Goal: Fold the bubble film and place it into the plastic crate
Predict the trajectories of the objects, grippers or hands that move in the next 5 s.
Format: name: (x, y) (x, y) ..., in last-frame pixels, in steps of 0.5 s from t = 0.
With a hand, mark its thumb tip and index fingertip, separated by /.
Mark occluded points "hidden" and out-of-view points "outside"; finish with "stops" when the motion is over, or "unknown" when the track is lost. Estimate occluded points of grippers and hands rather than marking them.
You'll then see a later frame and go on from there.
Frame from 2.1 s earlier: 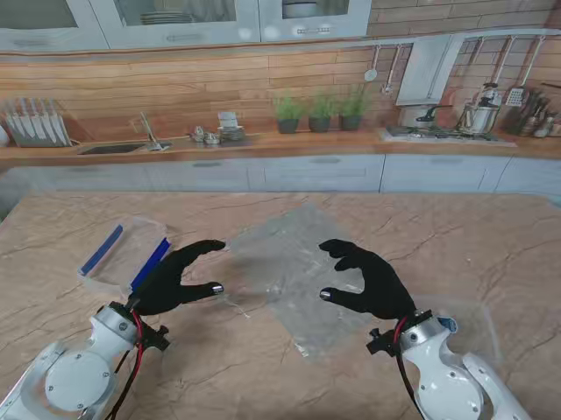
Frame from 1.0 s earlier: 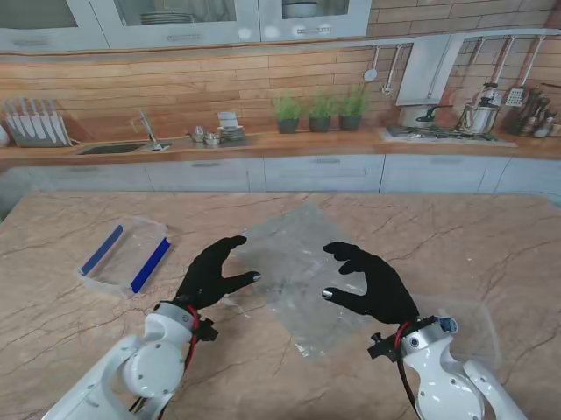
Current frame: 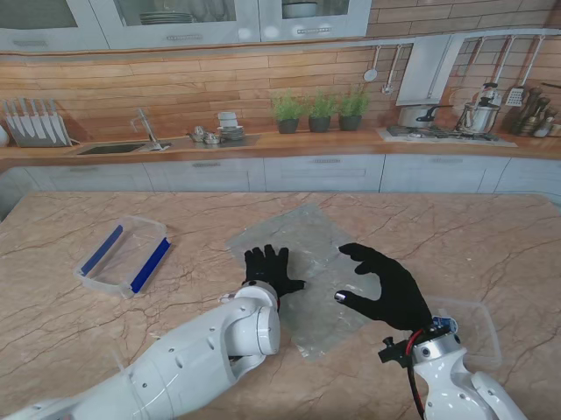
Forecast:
translucent bubble film: (304, 276) (305, 278) (305, 280) (301, 277) (301, 277) (301, 278) (300, 280) (298, 287) (291, 292) (289, 303) (298, 322)
left hand: (304, 284)/(285, 249) (295, 300)/(288, 262) (275, 308)/(281, 271) (252, 295)/(261, 261) (246, 285)/(254, 255) (284, 284)/(277, 249) (291, 290)/(291, 258) (268, 309)/(279, 279) (253, 315)/(271, 288) (253, 330)/(270, 302) (263, 346)/(280, 320)

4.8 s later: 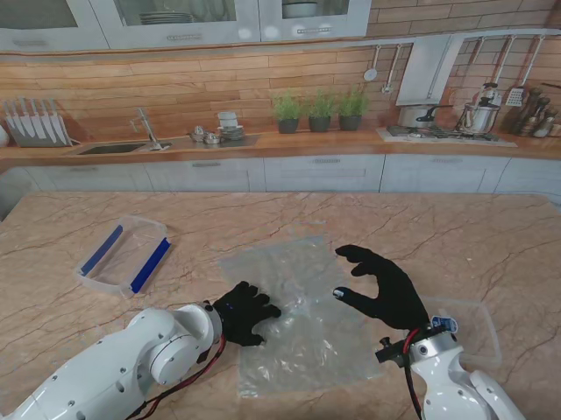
translucent bubble film: (296, 316) (301, 333) (302, 338) stops
left hand: (264, 341)/(280, 313) (262, 355)/(280, 333) (272, 342)/(287, 321) (277, 328)/(289, 308) (264, 312)/(270, 289) (251, 295)/(250, 269) (242, 282)/(238, 255) (241, 281)/(241, 255) (240, 284)/(242, 258) (242, 284)/(244, 260) (244, 282)/(246, 262)
right hand: (334, 292)/(336, 251) (334, 291)/(336, 251) (334, 291)/(336, 251) (334, 289)/(334, 250) (327, 279)/(327, 243) (320, 268)/(320, 236) (317, 263)/(315, 233) (327, 270)/(325, 239) (333, 279)/(331, 249) (332, 280)/(331, 256) (330, 278)/(330, 260)

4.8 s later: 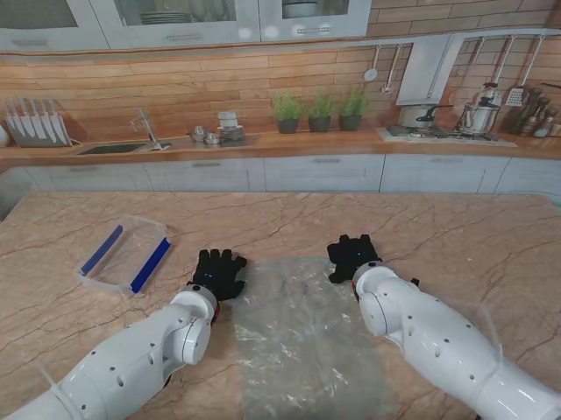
translucent bubble film: (305, 339) (302, 341) (299, 342) (297, 327) (296, 301) (295, 282) (294, 277) (297, 293) (298, 305) stops
left hand: (244, 283)/(245, 262) (244, 279)/(247, 263) (244, 275)/(248, 264) (243, 257)/(248, 249) (242, 231)/(247, 225) (243, 214)/(248, 208) (246, 211)/(251, 205) (249, 231)/(259, 223) (241, 272)/(260, 249) (229, 302)/(252, 272) (235, 306)/(248, 281)
right hand: (330, 278)/(330, 258) (329, 277)/(328, 262) (327, 276)/(326, 266) (326, 259)/(324, 251) (325, 233)/(322, 226) (325, 215)/(322, 210) (327, 218)/(324, 212) (335, 249)/(331, 239) (341, 283)/(336, 267) (348, 307)/(348, 280) (356, 308)/(360, 278)

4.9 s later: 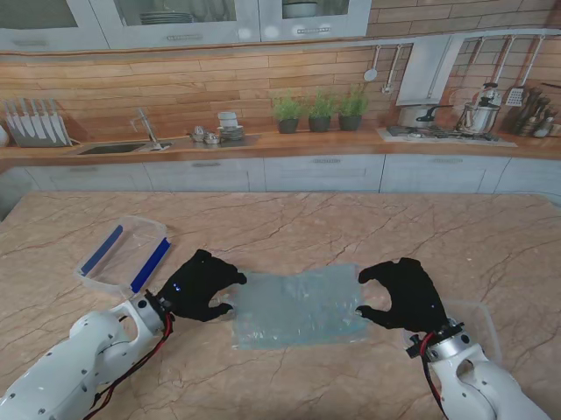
left hand: (231, 307)/(245, 281) (252, 300)/(264, 280) (271, 293)/(283, 280) (271, 288)/(280, 278) (267, 281)/(273, 271) (267, 283)/(271, 273) (268, 283)/(272, 273) (267, 282)/(271, 271) (265, 280)/(268, 266) (277, 274)/(280, 261) (285, 288)/(286, 278)
right hand: (357, 311)/(360, 280) (355, 296)/(357, 268) (353, 282)/(354, 257) (351, 275)/(351, 251) (353, 275)/(354, 251) (341, 273)/(345, 248) (332, 284)/(336, 262) (340, 285)/(337, 271) (335, 278)/(334, 267) (333, 270)/(333, 259) (326, 269)/(327, 258)

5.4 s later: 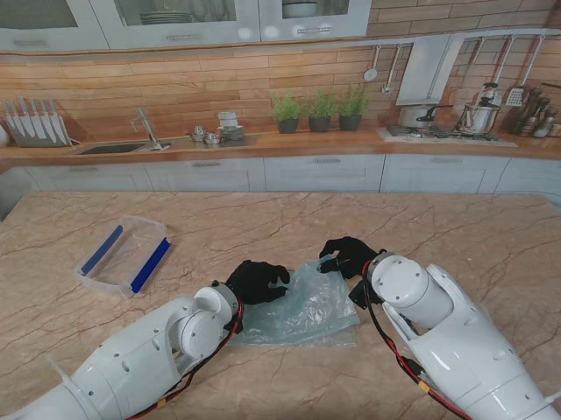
translucent bubble film: (295, 304) (294, 303) (290, 303) (291, 303) (298, 300) (301, 299) (299, 299) (291, 301) (288, 303) (285, 306) (281, 306)
left hand: (287, 290)/(288, 281) (289, 295)/(288, 283) (289, 294)/(288, 283) (287, 295)/(286, 283) (283, 284)/(281, 275) (292, 280)/(288, 284) (297, 270)/(299, 286) (288, 259)/(301, 284) (282, 253)/(297, 284) (286, 256)/(293, 295) (287, 266)/(292, 308)
right hand: (319, 269)/(320, 255) (311, 264)/(309, 253) (304, 264)/(303, 249) (307, 274)/(301, 252) (321, 271)/(311, 249) (325, 268)/(312, 248) (314, 268)/(303, 248) (294, 263)/(289, 241) (280, 264)/(277, 237) (276, 270)/(271, 236) (279, 267)/(272, 231)

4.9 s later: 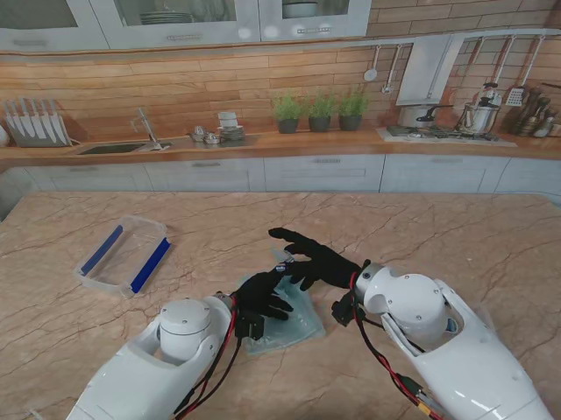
left hand: (286, 265)/(292, 308) (291, 273)/(293, 309) (296, 281)/(294, 310) (296, 266)/(302, 312) (307, 285)/(300, 315) (308, 292)/(301, 317) (309, 281)/(298, 323) (304, 278)/(298, 326) (301, 280)/(297, 327) (292, 300)/(297, 329) (282, 301)/(288, 323)
right hand: (277, 269)/(269, 232) (290, 259)/(286, 229) (302, 250)/(302, 228) (303, 273)/(308, 269) (297, 268)/(291, 257) (301, 261)/(296, 245) (294, 261)/(287, 245) (285, 272)/(275, 250) (280, 279)/(271, 253) (293, 268)/(286, 241) (315, 265)/(319, 247)

